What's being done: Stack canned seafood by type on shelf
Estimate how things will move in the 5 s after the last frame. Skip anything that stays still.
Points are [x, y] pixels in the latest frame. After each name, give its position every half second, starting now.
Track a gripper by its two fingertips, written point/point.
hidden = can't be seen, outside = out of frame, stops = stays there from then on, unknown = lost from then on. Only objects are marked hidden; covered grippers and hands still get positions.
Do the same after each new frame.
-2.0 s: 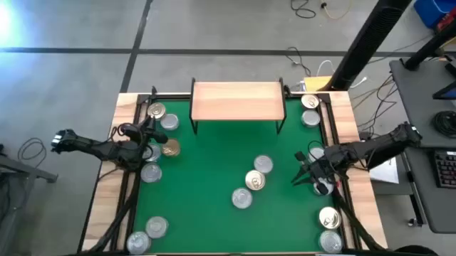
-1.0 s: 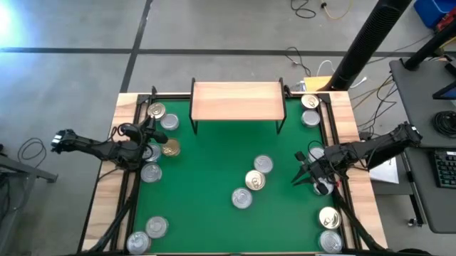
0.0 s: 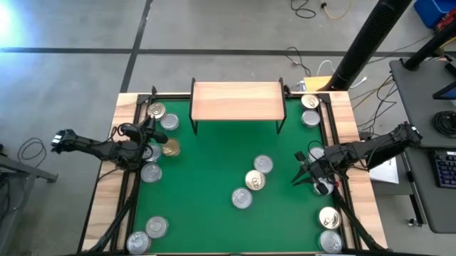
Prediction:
robot's left gripper: [152, 116]/[155, 116] [152, 116]/[155, 116] [152, 116]/[155, 116] [152, 116]/[155, 116] [165, 121]/[167, 122] [189, 156]/[188, 160] [199, 161]/[198, 168] [222, 165]/[220, 180] [231, 163]/[231, 178] [213, 184]/[214, 199] [212, 196]/[215, 212]
robot's right gripper: [292, 187]/[291, 185] [292, 187]/[291, 185] [292, 187]/[291, 185] [292, 186]/[291, 185] [297, 181]/[296, 180] [292, 170]/[291, 169] [268, 183]/[268, 182] [244, 206]/[244, 204] [247, 193]/[247, 191] [244, 195]/[244, 193] [249, 206]/[250, 192]

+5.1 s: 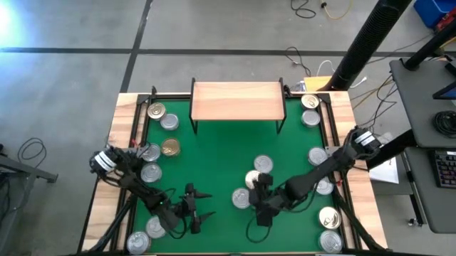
silver can: [242, 198] [242, 198] [241, 199] [241, 201] [243, 203] [241, 204] [241, 205] [244, 204] [246, 203] [238, 194] [226, 181]
robot's left gripper: [213, 197]/[216, 212] [225, 200]/[228, 216] [233, 192]/[236, 209] [237, 192]/[241, 209] [239, 196]/[242, 215] [241, 196]/[244, 215] [241, 196]/[245, 215] [243, 196]/[246, 216] [247, 195]/[251, 214] [240, 192]/[244, 210] [224, 169]/[227, 189]
robot's right gripper: [251, 211]/[252, 195] [259, 217]/[260, 199] [249, 215]/[249, 197] [246, 212]/[246, 194] [246, 212]/[246, 195] [245, 213]/[245, 195] [244, 213]/[244, 195] [246, 212]/[246, 194] [247, 211]/[248, 194] [248, 208]/[250, 191] [246, 193]/[247, 174]

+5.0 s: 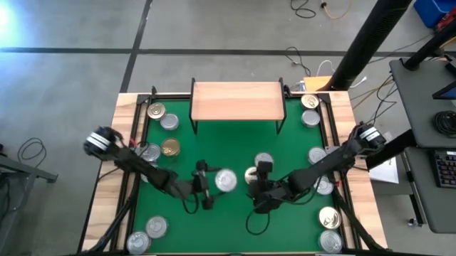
silver can: [226, 181] [223, 151] [219, 120] [222, 111] [226, 106] [228, 103] [228, 102] [232, 103] [238, 104] hidden [266, 89]
robot's left gripper: [224, 169]/[227, 189] [210, 135]/[215, 154] [216, 110]/[217, 129] [225, 100]/[223, 118] [233, 95]/[232, 112] [236, 98]/[234, 114] [235, 98]/[234, 113] [233, 98]/[232, 113] [229, 92]/[228, 107] [220, 107]/[217, 124] [210, 131]/[203, 151]
robot's right gripper: [246, 193]/[247, 174] [229, 176]/[226, 158] [234, 164]/[233, 145] [225, 130]/[226, 111] [227, 95]/[227, 94] [224, 100]/[224, 99] [228, 100]/[228, 99] [230, 100]/[230, 100] [236, 101]/[236, 100] [248, 94]/[248, 93] [260, 86]/[261, 85]

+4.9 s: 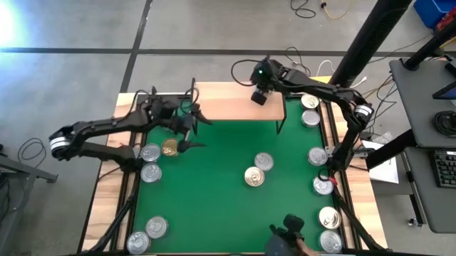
robot's left gripper: [213, 127]/[206, 146] [205, 132]/[201, 152] [208, 147]/[199, 168] [205, 164]/[197, 184] [206, 168]/[197, 189] [204, 168]/[196, 189] [206, 165]/[199, 187] [208, 160]/[203, 181] [192, 155]/[194, 172] [168, 150]/[170, 153] [160, 142]/[160, 142]
robot's right gripper: [259, 87]/[260, 86] [262, 82]/[263, 82] [260, 82]/[261, 81] [251, 141]/[251, 141] [293, 196]/[294, 196] [323, 211]/[323, 211] [301, 186]/[301, 186] [279, 150]/[280, 149] [257, 169]/[257, 168] [267, 165]/[267, 165] [275, 158]/[275, 157]

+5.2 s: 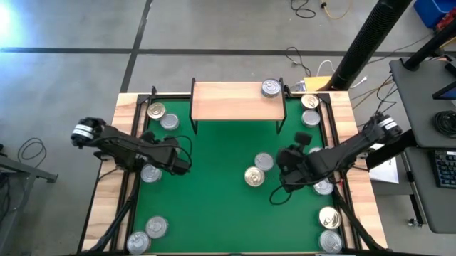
silver can: hidden hidden [152, 153] [155, 155] [201, 171] [201, 171] [211, 173] [224, 177] [228, 180] [231, 185] [232, 185]
dark gold can: [170, 147] [170, 147] hidden [177, 144] [186, 142] stops
robot's left gripper: [158, 145]/[158, 145] [147, 157]/[147, 157] [150, 155]/[150, 155] [167, 160]/[167, 160] [192, 179]/[192, 179] [179, 165]/[179, 165] [204, 181]/[204, 181] [216, 177]/[216, 177] [218, 178]/[218, 178] [214, 192]/[214, 192] [213, 192]/[213, 192]
robot's right gripper: [284, 148]/[284, 148] [282, 151]/[282, 150] [282, 152]/[282, 152] [283, 152]/[283, 151] [279, 154]/[279, 154] [273, 157]/[273, 157] [273, 157]/[273, 157] [273, 158]/[273, 157] [272, 158]/[272, 158] [263, 192]/[263, 190] [267, 211]/[268, 202]

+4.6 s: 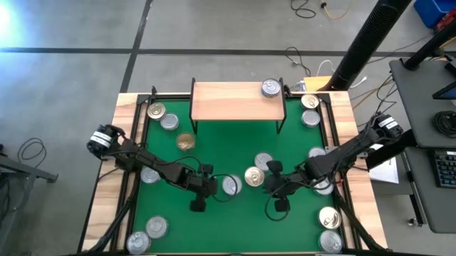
silver can: [232, 185] [232, 185] [232, 185] [232, 185] [231, 185] [230, 186] [230, 188] [230, 188] [228, 190] [232, 188] [240, 176]
light gold can: [254, 176] [254, 176] [252, 174] [247, 169] [246, 167] [243, 164] [242, 164] [242, 164] [240, 162] stops
robot's left gripper: [213, 192]/[213, 192] [213, 192]/[213, 192] [214, 190]/[214, 190] [209, 189]/[209, 189] [216, 181]/[216, 181] [222, 184]/[222, 184] [224, 182]/[224, 182] [223, 182]/[223, 182] [224, 182]/[224, 182] [223, 176]/[224, 177] [213, 171]/[214, 176]
robot's right gripper: [263, 193]/[263, 190] [266, 212]/[266, 202] [253, 186]/[258, 174] [258, 192]/[261, 178] [245, 197]/[246, 180] [231, 197]/[233, 180] [230, 196]/[233, 179] [230, 196]/[232, 179] [226, 197]/[227, 179] [223, 197]/[223, 181] [241, 186]/[241, 168]

